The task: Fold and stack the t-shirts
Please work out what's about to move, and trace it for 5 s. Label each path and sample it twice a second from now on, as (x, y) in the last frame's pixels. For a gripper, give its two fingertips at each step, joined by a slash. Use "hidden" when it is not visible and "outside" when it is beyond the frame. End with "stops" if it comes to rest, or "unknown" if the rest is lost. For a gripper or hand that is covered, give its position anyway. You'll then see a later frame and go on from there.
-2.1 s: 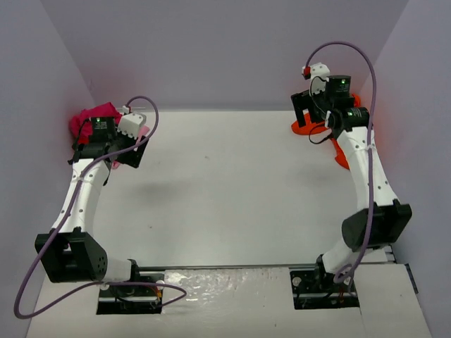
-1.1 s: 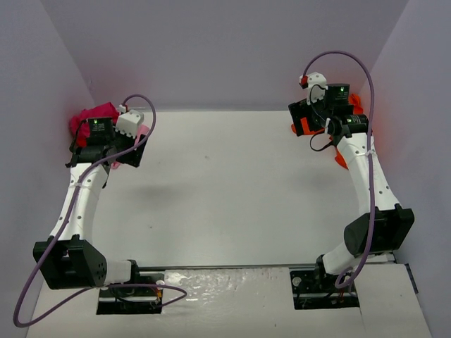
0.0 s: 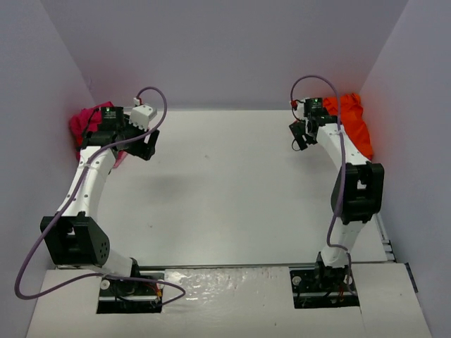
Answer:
orange t-shirt: (352, 142) (352, 142) (348, 146) (308, 167) (246, 189) (244, 189) (250, 198) (252, 201) stops
robot's left gripper: (137, 147)/(153, 154) (150, 152)/(164, 161) (151, 154)/(165, 164) (148, 152)/(162, 162) (143, 150)/(158, 160) (146, 152)/(160, 162) (174, 170)/(183, 184) (176, 175)/(184, 189) (185, 185)/(191, 201) (206, 219)/(203, 237) (209, 222)/(205, 239)
robot's right gripper: (307, 146)/(327, 137) (339, 155)/(358, 148) (336, 165)/(338, 164) (269, 171)/(269, 171) (257, 146)/(257, 146) (280, 149)/(300, 131) (285, 167)/(301, 150) (276, 192)/(286, 179) (281, 184)/(281, 184) (284, 170)/(284, 170) (284, 170)/(284, 170)

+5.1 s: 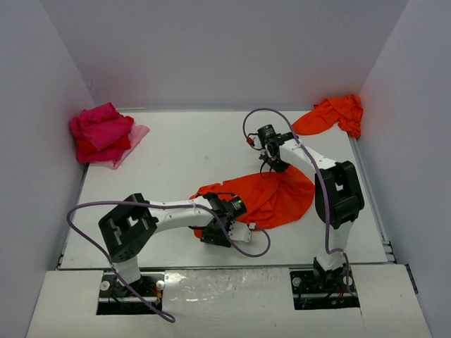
orange t-shirt: (253, 200) (261, 197) (253, 197) (246, 196) (246, 196) (246, 196) (246, 196) (244, 195) stops
robot's left gripper: (208, 224)/(206, 237) (205, 210)/(205, 210) (182, 172)/(188, 184) (186, 168)/(193, 184) (195, 187)/(198, 205) (193, 192)/(197, 207) (193, 193)/(194, 199) (191, 191)/(191, 191) (188, 185)/(188, 187) (187, 184)/(189, 189) (188, 186)/(189, 191)
robot's right gripper: (283, 170)/(284, 170) (281, 174)/(292, 163) (280, 175)/(292, 164) (281, 174)/(293, 162) (281, 177)/(293, 166) stops

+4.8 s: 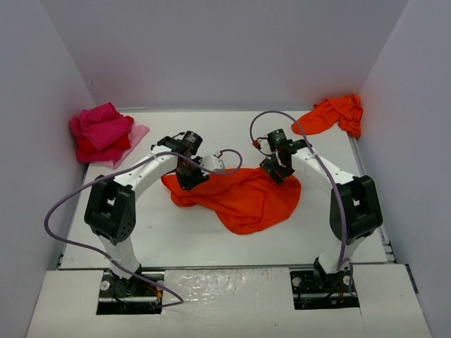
orange t-shirt: (241, 196) (241, 196) (239, 197) (237, 199) (235, 201) (228, 199) stops
robot's left gripper: (187, 185)/(189, 190) (188, 188)/(189, 193) (189, 195)/(189, 195) (189, 189)/(189, 189) (186, 198)/(186, 199) (170, 175)/(177, 189) (173, 193)/(178, 210) (171, 195)/(174, 212) (173, 192)/(175, 208) (175, 198)/(175, 199) (173, 200)/(173, 200)

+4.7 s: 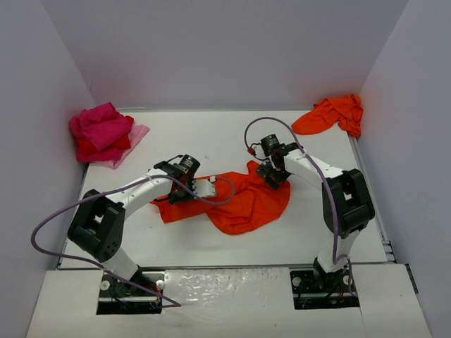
orange t-shirt: (227, 199) (227, 197) (228, 196) (228, 196) (228, 195) (228, 175) (247, 169) (297, 184) (328, 198) (311, 204) (267, 186)
robot's left gripper: (173, 198)/(174, 200) (173, 197)/(173, 197) (176, 186)/(176, 186) (176, 185)/(176, 185) (176, 185)/(176, 185) (174, 182)/(174, 182) (135, 121)/(135, 121) (100, 139)/(100, 139) (118, 162)/(118, 163) (178, 175)/(178, 175) (150, 155)/(150, 155)
robot's right gripper: (277, 186)/(289, 175) (277, 186)/(288, 175) (276, 186)/(288, 175) (274, 183)/(285, 172) (254, 192)/(261, 181) (260, 183)/(260, 183) (292, 120)/(292, 120) (315, 130)/(315, 130) (305, 149)/(305, 149) (289, 157)/(289, 157) (230, 174)/(230, 174)

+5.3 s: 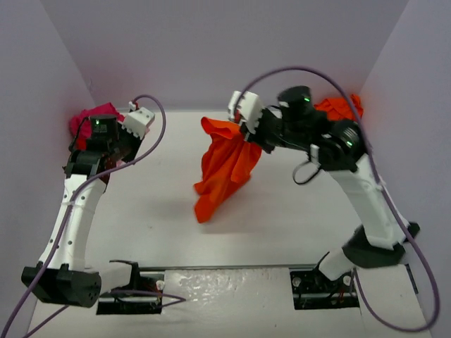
orange t-shirt: (225, 164) (229, 200) (230, 212) (230, 212) (230, 212) (230, 212) (230, 212) (229, 211) stops
robot's left gripper: (137, 150)/(137, 150) (143, 155)/(143, 155) (149, 167)/(149, 167) (160, 171)/(162, 172) (166, 171)/(167, 172) (163, 180)/(164, 182) (165, 179)/(165, 179) (164, 185)/(164, 185) stops
robot's right gripper: (240, 131)/(240, 131) (271, 166)/(274, 160) (281, 177)/(290, 162) (277, 174)/(284, 161) (277, 173)/(285, 160) (277, 176)/(284, 163) (276, 175)/(283, 163) (264, 168)/(270, 157) (263, 184)/(268, 173) (265, 180)/(268, 174) (266, 172)/(266, 172)

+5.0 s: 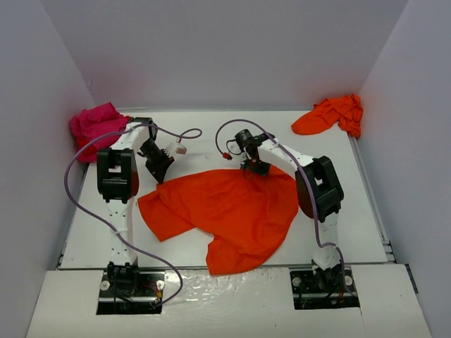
orange t-shirt: (228, 212) (224, 166) (235, 123) (224, 184) (221, 213) (225, 191) (224, 180) (223, 184) (223, 190) stops
robot's left gripper: (162, 184)/(162, 184) (149, 146)/(149, 146) (112, 125)/(112, 125) (79, 178)/(79, 178) (117, 140)/(117, 140) (150, 142)/(150, 142) (149, 132)/(149, 132) (143, 139)/(143, 139) (139, 158)/(145, 165) (136, 145)/(143, 151) (141, 178)/(146, 187)
robot's right gripper: (266, 173)/(266, 173) (283, 125)/(283, 125) (322, 92)/(322, 92) (349, 133)/(349, 133) (306, 110)/(306, 110) (274, 122)/(274, 122) (273, 113)/(273, 113) (271, 130)/(271, 130) (270, 173)/(276, 163) (265, 158)/(271, 148) (272, 185)/(278, 174)

